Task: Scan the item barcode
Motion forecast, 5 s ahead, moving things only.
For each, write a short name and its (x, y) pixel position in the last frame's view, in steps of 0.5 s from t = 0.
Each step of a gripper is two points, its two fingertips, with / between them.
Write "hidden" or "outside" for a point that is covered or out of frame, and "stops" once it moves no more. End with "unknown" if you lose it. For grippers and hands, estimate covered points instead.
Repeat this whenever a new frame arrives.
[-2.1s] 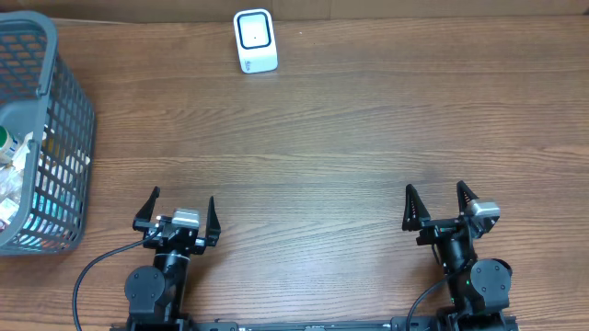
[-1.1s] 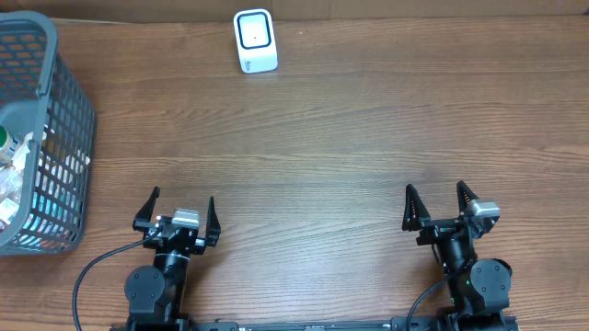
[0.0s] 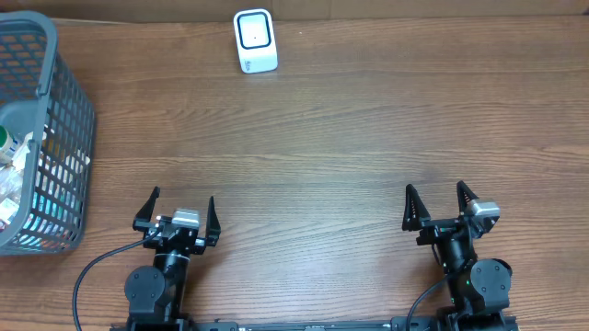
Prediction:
robot's left gripper: (159, 190)/(209, 198) (157, 190)/(208, 197) (157, 191)/(208, 196) (150, 188)/(204, 192) (147, 141)/(204, 146) (178, 140)/(226, 142) (146, 125)/(197, 114) outside/(26, 104) outside/(4, 147) outside/(15, 182) outside/(22, 187)

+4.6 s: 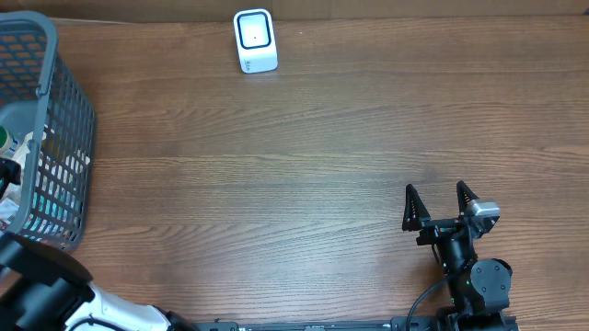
robot's left gripper: outside/(17, 185) outside/(22, 188) (2, 233)/(27, 191) outside outside/(0, 119) outside/(4, 128) outside/(8, 129) outside/(8, 129) outside/(7, 132) outside/(7, 121) outside

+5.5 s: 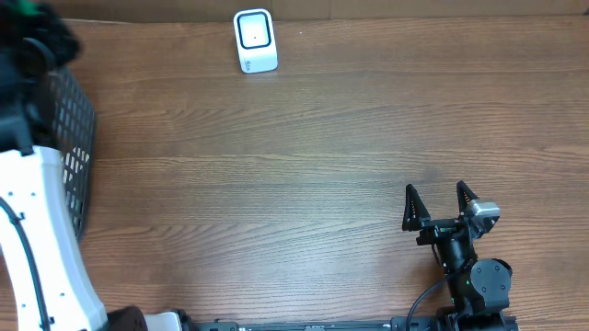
small jar with green lid: (25, 13) (195, 81) (284, 129) (317, 136) (327, 131) stops
robot's left gripper: (34, 41)/(72, 22) (196, 83)/(230, 81) (279, 120)/(306, 126) (308, 130)/(333, 138) (315, 122)/(340, 128) (307, 127)/(346, 136) (303, 93)/(348, 103) (184, 56)/(240, 52) outside outside/(9, 148) (19, 221)/(42, 186)

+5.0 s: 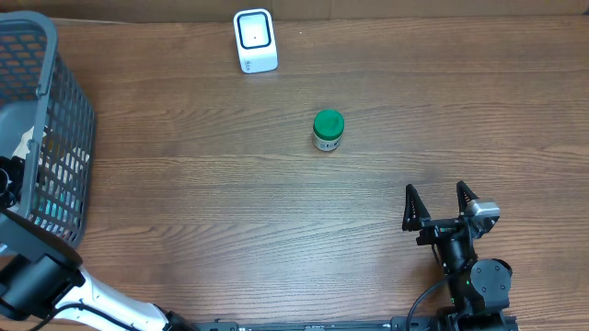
turquoise wipes packet: (39, 210) (39, 210) (36, 209) (18, 203) (6, 164) (18, 119) (107, 138) (197, 157) (252, 169) (257, 170) (260, 171)
robot's left gripper: (19, 221)/(42, 186) (26, 229)/(49, 199) (38, 214)/(39, 213) (19, 203)/(20, 203) outside outside (173, 72)/(174, 72) (254, 126)/(254, 126) (259, 153)/(262, 152) (236, 139)/(271, 132) (71, 94)/(114, 66)

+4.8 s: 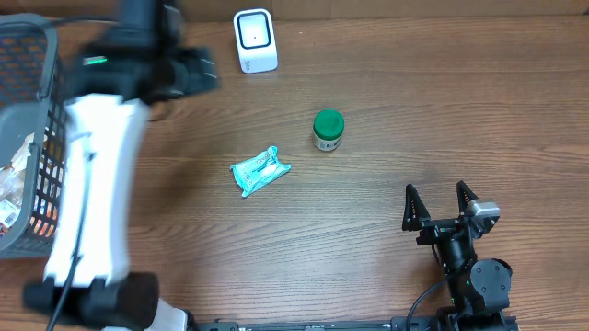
orange tissue pack: (44, 219) (44, 219) (44, 219) (44, 219) (44, 216) (22, 203) (29, 135) (124, 104) (203, 137) (214, 155) (210, 155)
robot's left gripper: (159, 85)/(201, 70) outside/(4, 121) outside/(8, 189) (17, 236)/(42, 205) (39, 229)/(55, 211) (46, 221)/(47, 220) outside (147, 83)/(149, 83) (216, 133)/(217, 133) (203, 150)/(228, 149) (173, 111)/(205, 107)

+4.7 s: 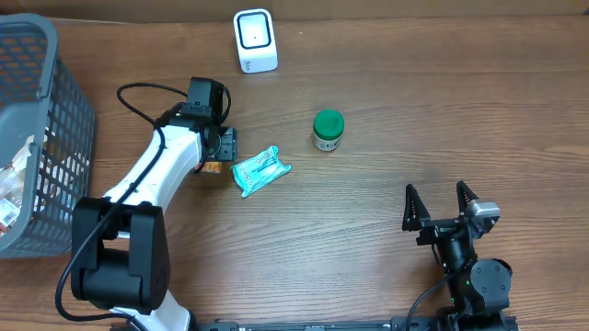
green tissue pack: (7, 212) hidden hidden hidden hidden hidden (37, 214) (6, 173) (95, 111) (205, 122) (231, 138)
robot's left gripper: (197, 149)/(226, 149) (120, 84)/(155, 72) outside outside/(14, 172) (49, 206)/(71, 180) (61, 203)/(75, 188) (53, 220)/(54, 219) outside (90, 68)/(92, 67) (225, 102)/(226, 102) (238, 123)/(240, 123)

